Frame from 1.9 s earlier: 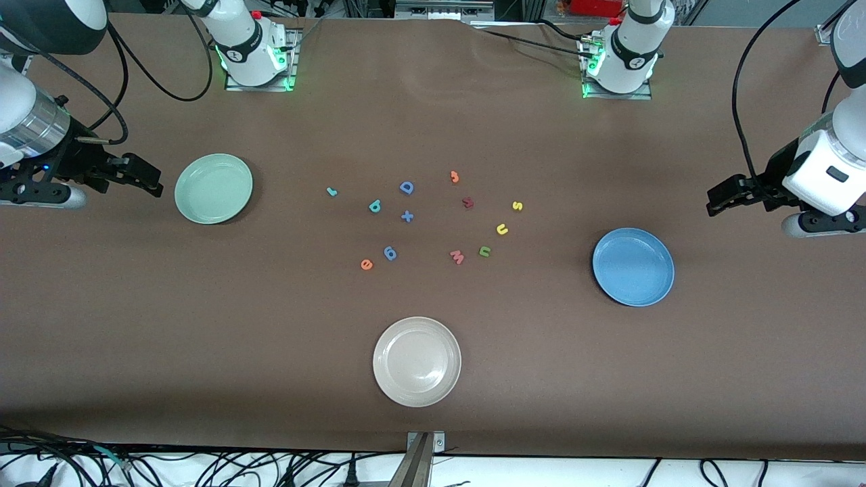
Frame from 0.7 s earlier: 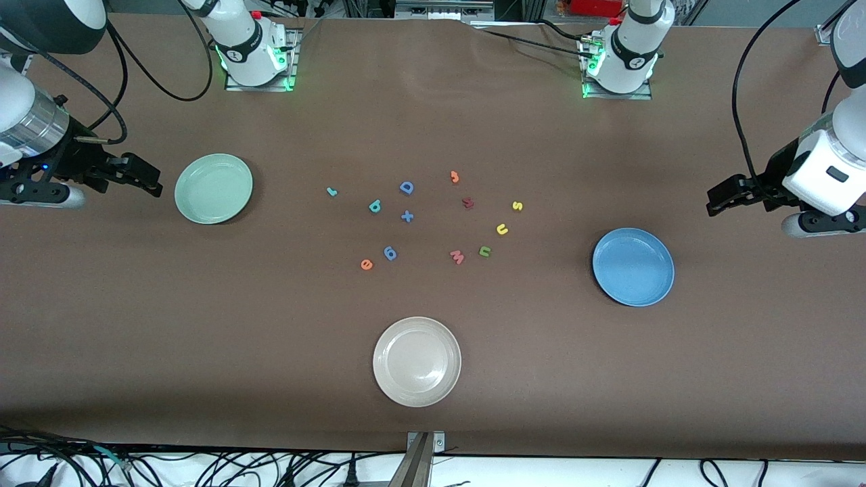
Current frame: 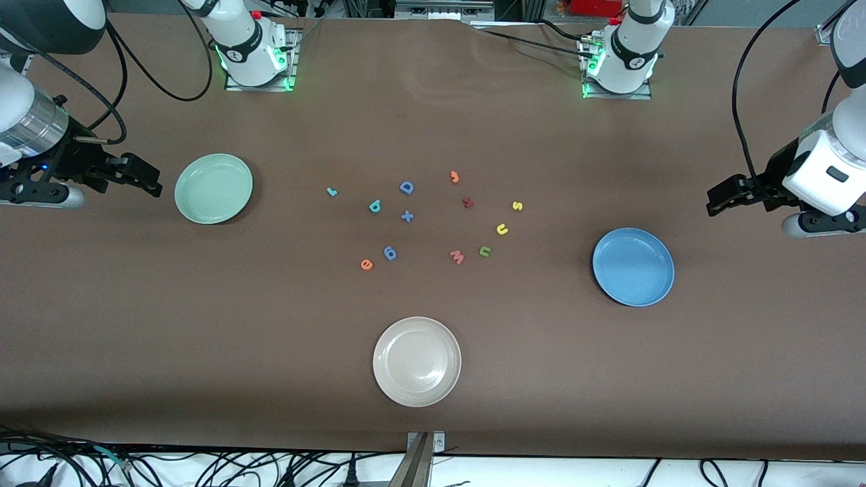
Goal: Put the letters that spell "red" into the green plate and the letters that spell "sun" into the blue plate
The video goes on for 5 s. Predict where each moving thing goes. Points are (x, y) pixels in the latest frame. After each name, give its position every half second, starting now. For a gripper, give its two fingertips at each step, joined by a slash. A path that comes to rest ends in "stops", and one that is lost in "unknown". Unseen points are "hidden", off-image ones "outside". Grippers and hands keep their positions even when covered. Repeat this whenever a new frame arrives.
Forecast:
robot's left gripper: (710, 210)/(763, 206) (710, 210)/(763, 206) (710, 210)/(763, 206) (710, 210)/(763, 206) (710, 211)/(763, 206) (710, 211)/(763, 206) (710, 211)/(763, 206) (710, 211)/(763, 206) (710, 211)/(763, 206) (708, 213)/(761, 208) (694, 218)/(746, 216)
robot's right gripper: (108, 189)/(157, 193) (108, 189)/(158, 193) (109, 190)/(158, 194) (109, 190)/(158, 194) (109, 190)/(158, 194) (109, 190)/(158, 194) (109, 190)/(158, 194) (110, 190)/(159, 194) (110, 189)/(159, 193) (138, 184)/(185, 191) (201, 172)/(244, 187)

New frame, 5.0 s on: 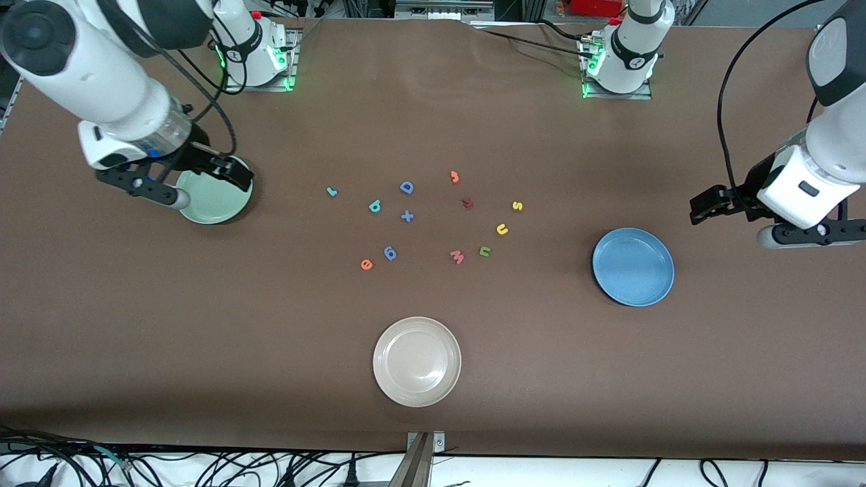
robot's left gripper: (694, 218)/(746, 216) (667, 222)/(718, 222) (602, 226)/(649, 230) (542, 230)/(585, 233) (517, 226)/(555, 229) (503, 209)/(538, 214) (505, 207)/(538, 211) (506, 209)/(539, 211) (501, 205)/(533, 207) (502, 204)/(531, 206) (508, 209)/(528, 210)
robot's right gripper: (201, 172)/(244, 187) (277, 171)/(312, 193) (337, 174)/(363, 201) (354, 180)/(374, 206) (365, 182)/(381, 205) (361, 188)/(377, 209) (360, 191)/(377, 212) (365, 196)/(381, 215) (365, 197)/(380, 215) (367, 199)/(379, 214) (371, 204)/(377, 211)

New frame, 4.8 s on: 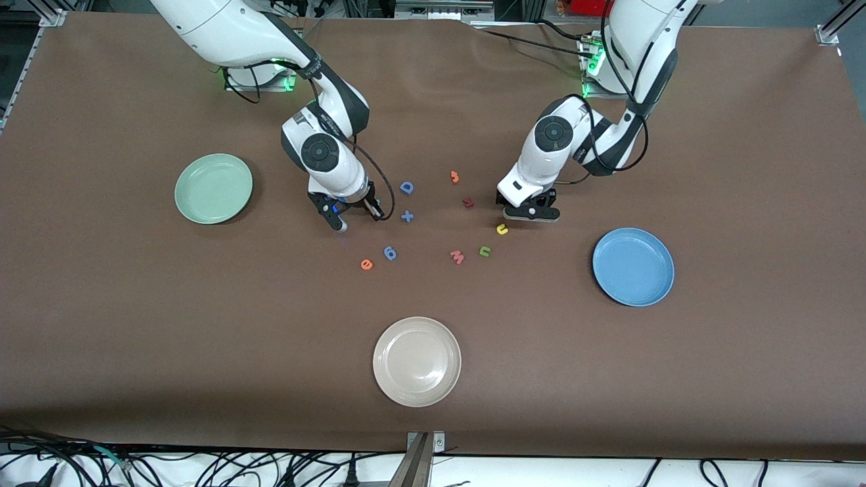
teal letter d: hidden hidden hidden hidden hidden (204, 183) (211, 186) (219, 188) (222, 191) hidden (222, 191)
robot's left gripper: (505, 207)/(531, 209) (509, 209)/(526, 210) (509, 208)/(521, 209) (509, 208)/(519, 208) (527, 227)/(538, 226) (590, 256)/(602, 256) (640, 262)/(651, 262) (650, 269)/(668, 271) (624, 271)/(660, 272) (564, 257)/(601, 249) (517, 235)/(549, 222)
robot's right gripper: (371, 204)/(377, 211) (368, 206)/(374, 214) (348, 206)/(354, 214) (285, 192)/(294, 199) (218, 186)/(228, 192) (194, 183)/(205, 187) (199, 186)/(209, 189) (212, 189)/(221, 192) (212, 189)/(226, 193) (200, 186)/(231, 195) (198, 181)/(231, 189)

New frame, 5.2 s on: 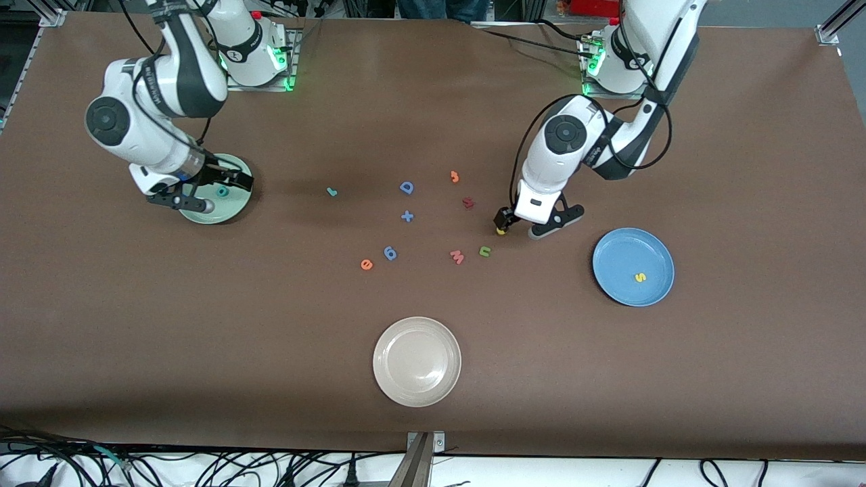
yellow letter u: (502, 229) (502, 229) hidden hidden hidden hidden hidden hidden (622, 264) stops
robot's left gripper: (503, 228)/(534, 214) (492, 230)/(521, 215) (490, 235)/(517, 222) (496, 234)/(506, 229) (512, 239)/(521, 235) (576, 255)/(586, 252) (620, 262)/(632, 260) (601, 263)/(635, 254) (545, 257)/(574, 237) (506, 262)/(526, 234) (484, 269)/(500, 239)
robot's right gripper: (215, 182)/(249, 188) (244, 186)/(282, 181) (274, 183)/(311, 171) (293, 186)/(329, 174) (323, 182)/(356, 168) (322, 193)/(352, 176) (313, 207)/(339, 186) (317, 205)/(340, 184) (319, 203)/(337, 188) stops

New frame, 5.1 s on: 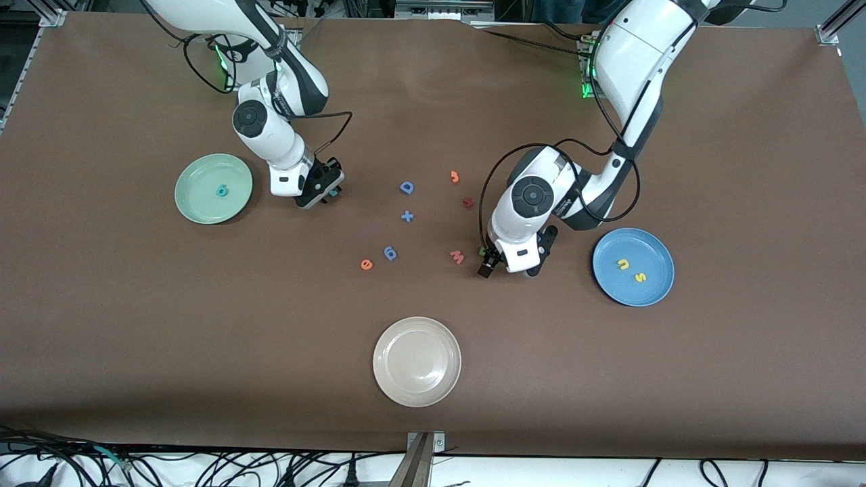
teal letter r: (332, 191) (332, 191) hidden hidden hidden hidden hidden (203, 185) hidden (203, 185) (203, 185)
green letter n: (484, 250) (484, 250) hidden hidden hidden hidden hidden (631, 284) stops
robot's left gripper: (483, 269)/(499, 239) (483, 273)/(497, 243) (476, 267)/(490, 238) (478, 262)/(487, 246) (484, 261)/(489, 253) (541, 271)/(548, 263) (606, 271)/(614, 265) (618, 274)/(640, 264) (620, 275)/(657, 264) (636, 241)/(679, 240) (687, 213)/(732, 213)
robot's right gripper: (324, 200)/(338, 189) (325, 200)/(338, 189) (329, 197)/(333, 194) (329, 197)/(334, 193) (315, 192)/(320, 188) (248, 205)/(253, 202) (203, 192)/(209, 191) (196, 187)/(201, 186) (184, 191)/(206, 188) (184, 203)/(212, 201) (240, 220)/(276, 214)

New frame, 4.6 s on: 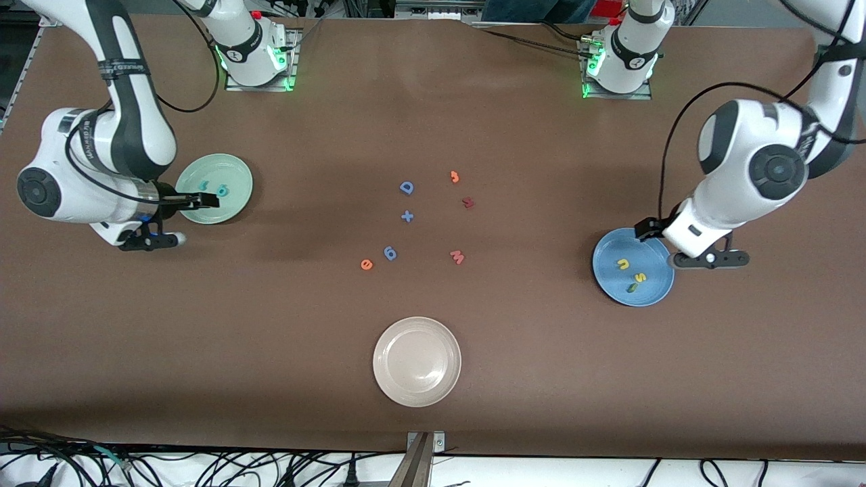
robot's left gripper: (642, 238)/(684, 237) (692, 210)/(737, 210) (718, 196)/(772, 198) (725, 187)/(780, 189) stops
robot's right gripper: (187, 205)/(216, 203) (248, 221)/(284, 216) (308, 236)/(342, 241) (345, 244)/(376, 257) (346, 254)/(375, 268) (349, 259)/(376, 275) (350, 261)/(377, 276) (357, 258)/(382, 273) (366, 265)/(376, 271) (364, 264)/(373, 269) (332, 251)/(342, 256)

